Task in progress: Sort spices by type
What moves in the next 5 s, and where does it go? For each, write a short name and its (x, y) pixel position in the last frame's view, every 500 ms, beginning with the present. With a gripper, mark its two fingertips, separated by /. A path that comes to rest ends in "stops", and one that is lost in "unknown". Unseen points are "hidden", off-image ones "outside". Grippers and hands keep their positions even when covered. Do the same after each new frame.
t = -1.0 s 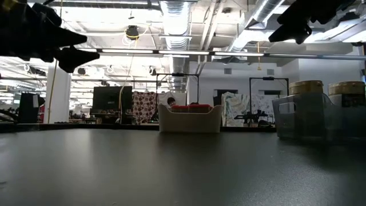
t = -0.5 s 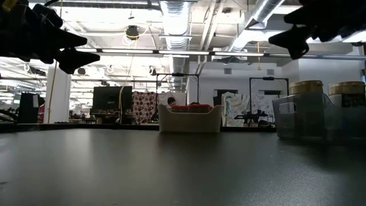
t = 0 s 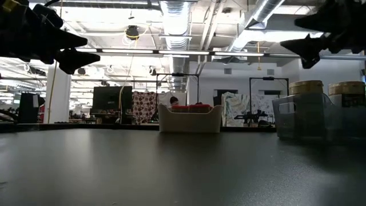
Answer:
robot's right gripper: (292, 23)/(278, 44) (304, 14)/(289, 33) (300, 38)/(286, 53) (298, 44)/(285, 56) stops

